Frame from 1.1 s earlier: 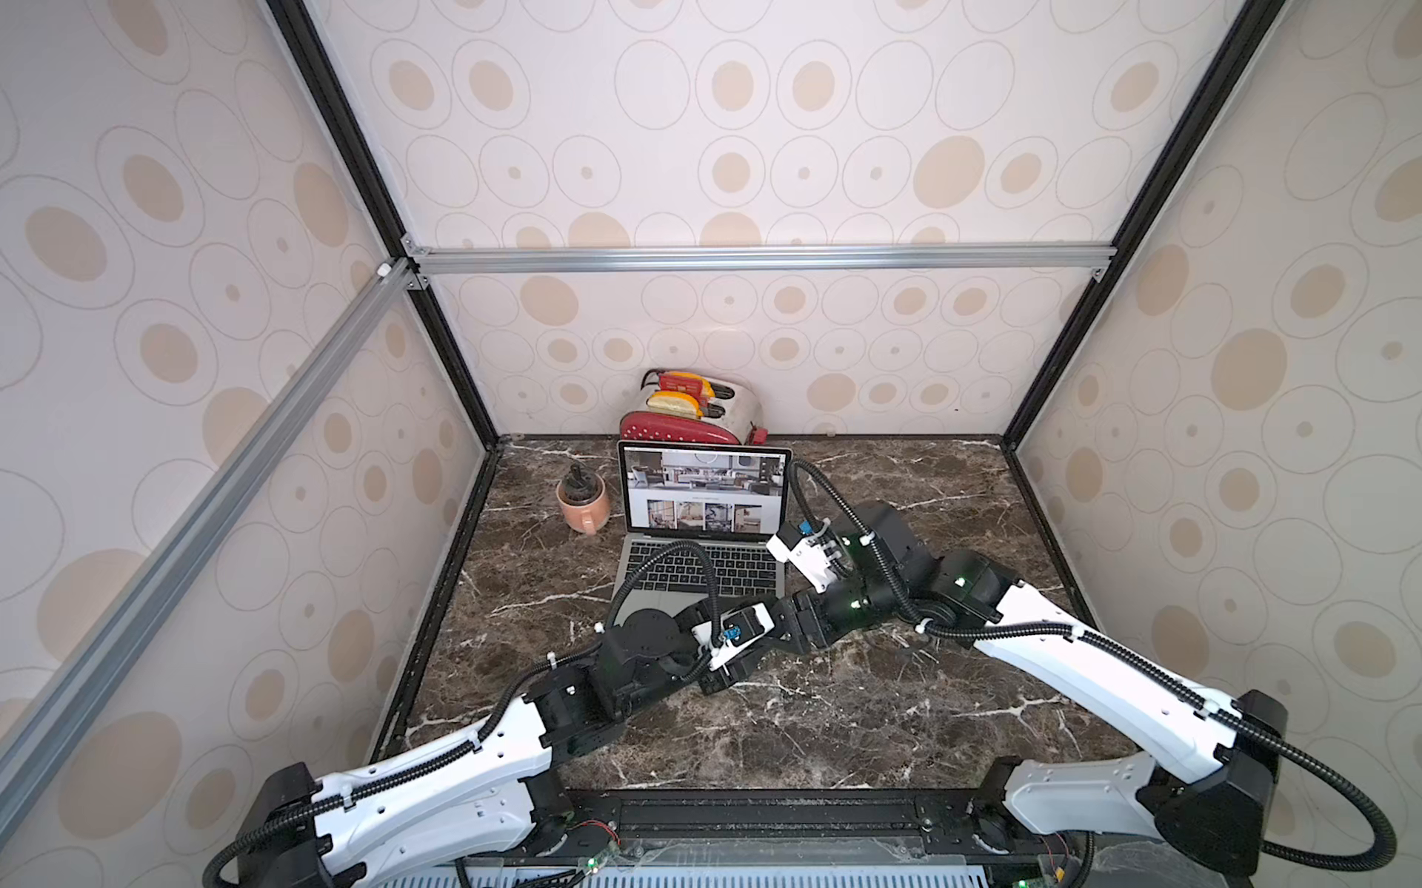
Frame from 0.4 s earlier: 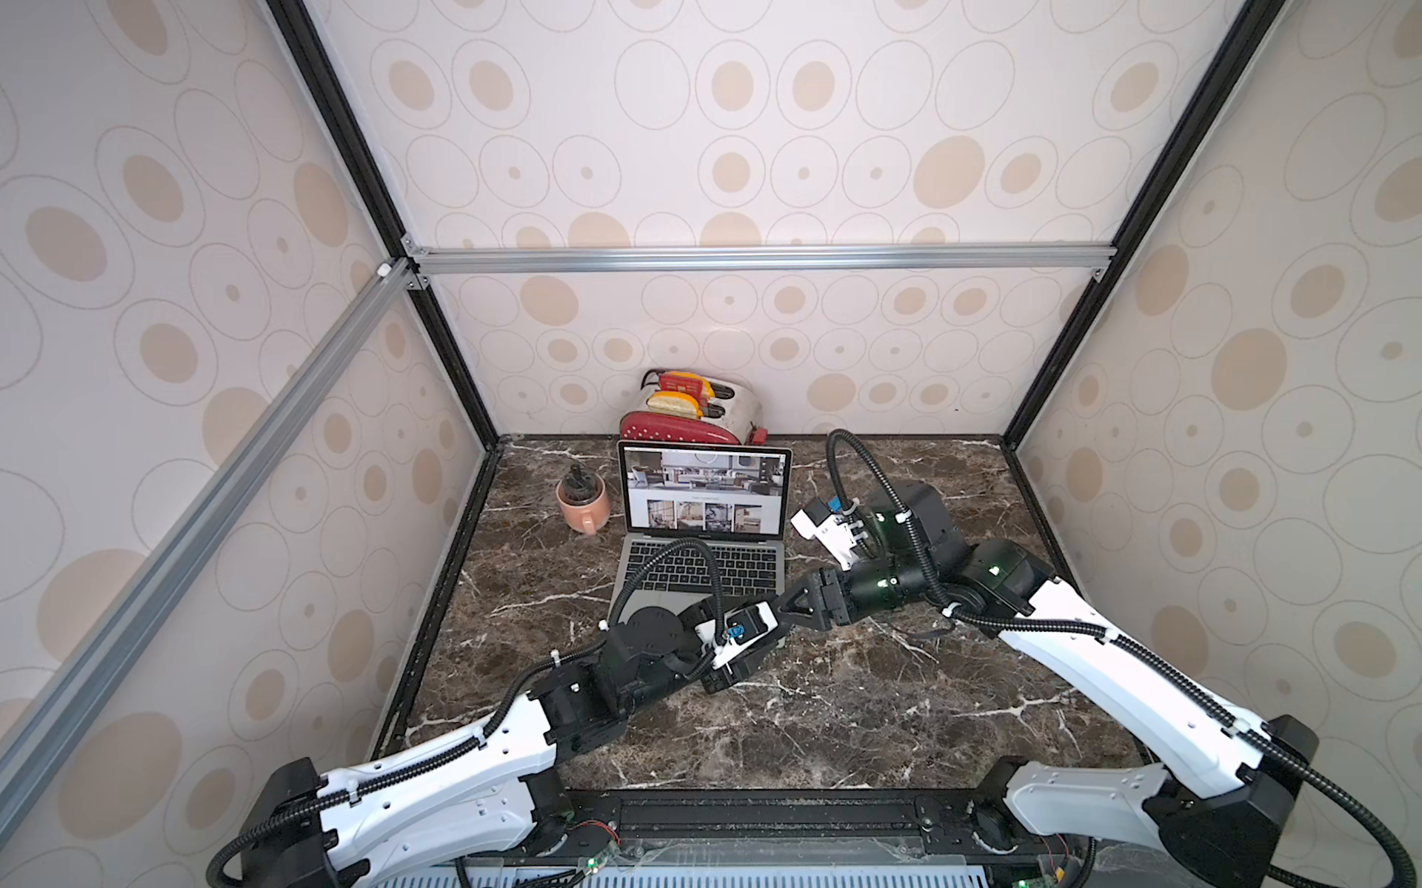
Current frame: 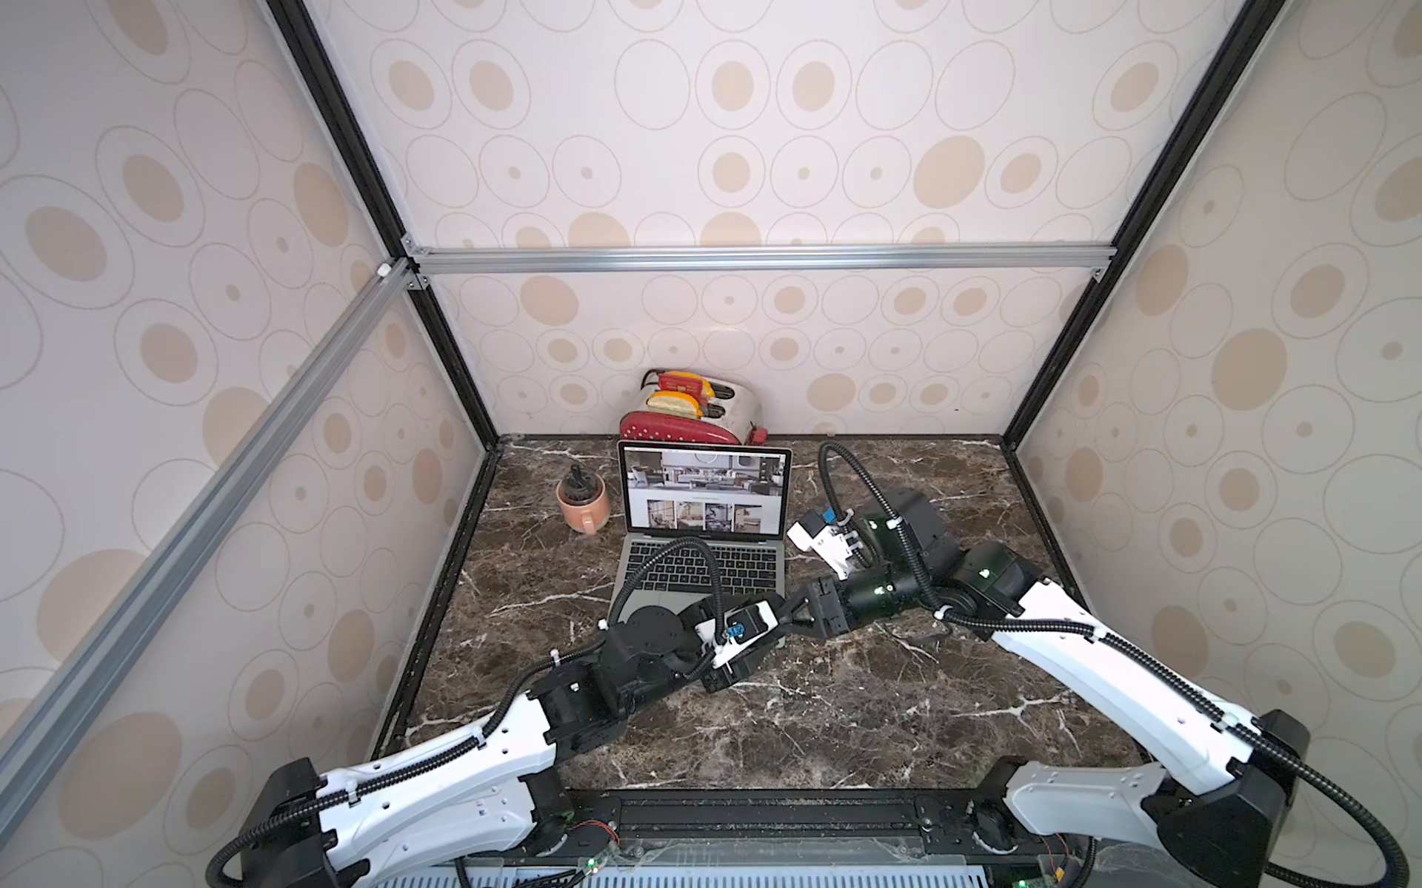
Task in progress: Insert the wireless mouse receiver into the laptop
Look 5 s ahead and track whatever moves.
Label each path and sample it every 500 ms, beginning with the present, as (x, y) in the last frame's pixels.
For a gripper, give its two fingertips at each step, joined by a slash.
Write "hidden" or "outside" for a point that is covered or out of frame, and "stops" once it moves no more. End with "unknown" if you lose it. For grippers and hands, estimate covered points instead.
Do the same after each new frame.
black wireless mouse: (789, 617) (778, 628) (765, 638) (757, 640) (757, 641) (778, 635) (784, 632) (786, 626) (792, 619) (835, 614) (874, 631)
left gripper: (789, 628)/(764, 606) (780, 636)/(755, 613) (769, 642)/(746, 620) (763, 644)/(740, 621) (774, 641)/(750, 619) (787, 633)/(762, 608) (791, 630)/(762, 603) (792, 628)/(762, 601) (791, 628)/(756, 597) (770, 632)/(718, 583) (746, 622)/(692, 576)
right gripper: (793, 628)/(782, 606) (780, 641)/(769, 619) (765, 651)/(756, 627) (757, 653)/(749, 628) (757, 657)/(746, 630) (775, 653)/(767, 624) (784, 648)/(775, 621) (786, 641)/(777, 615) (792, 632)/(783, 608) (841, 630)/(825, 609) (886, 648)/(859, 638)

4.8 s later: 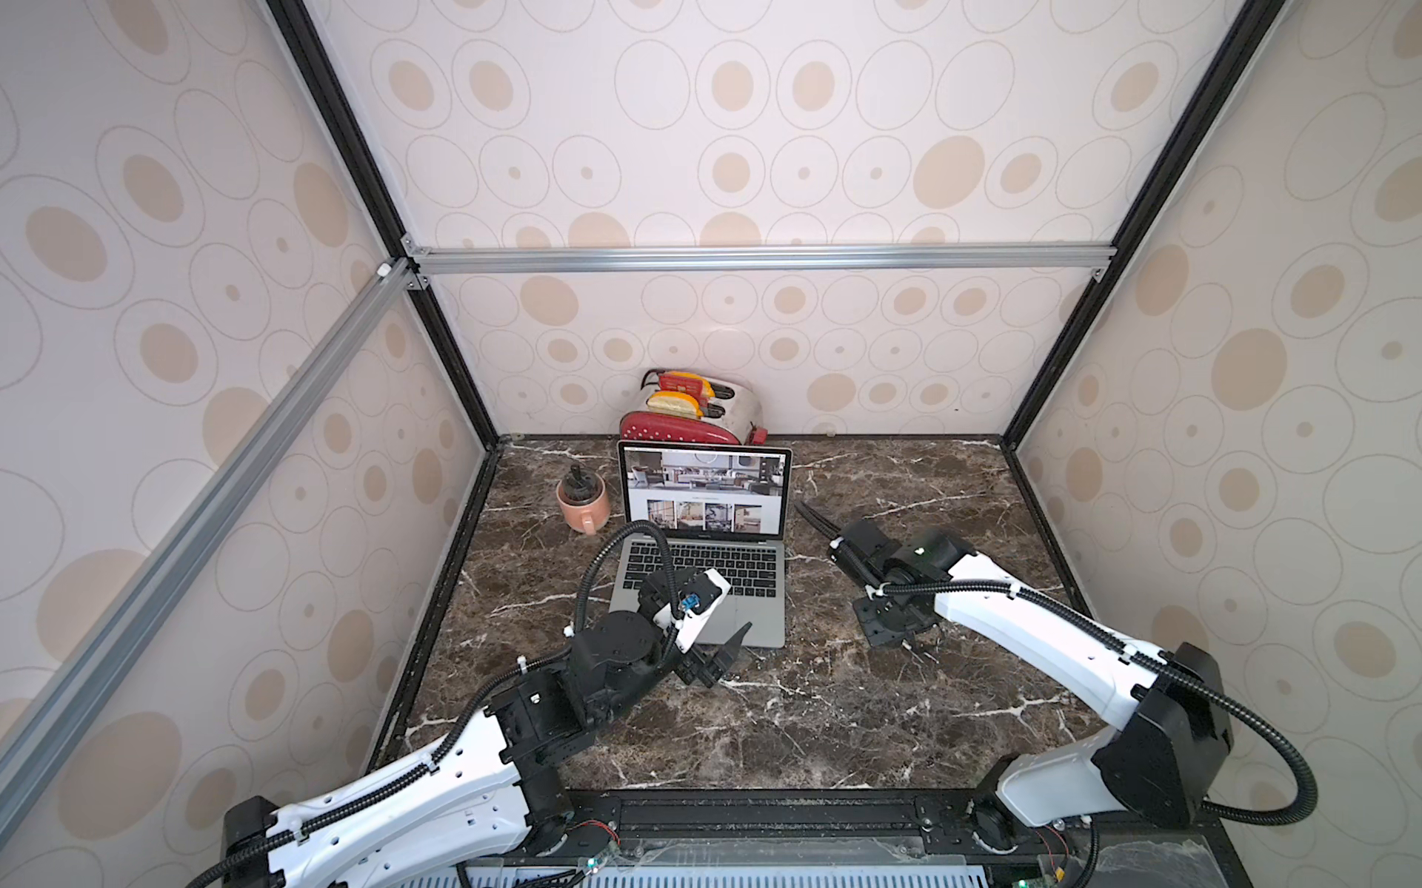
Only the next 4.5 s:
black wireless mouse: (882, 624) (862, 642) (849, 658) (838, 670) (839, 668) (841, 666) (841, 660) (834, 641) stops
left gripper: (751, 622)/(698, 577) (738, 622)/(684, 575) (735, 620)/(681, 575) (731, 619)/(678, 575) (730, 622)/(678, 577) (729, 624)/(678, 578) (729, 626)/(678, 579) (729, 626)/(678, 579) (688, 601)/(635, 581) (624, 578)/(583, 566)
right gripper: (893, 642)/(867, 630) (875, 657)/(849, 648) (865, 673)/(839, 661) (862, 688)/(835, 673) (855, 684)/(837, 666) (848, 680)/(839, 658) (842, 673)/(840, 648) (840, 650)/(839, 625) (849, 619)/(844, 595) (903, 609)/(894, 585)

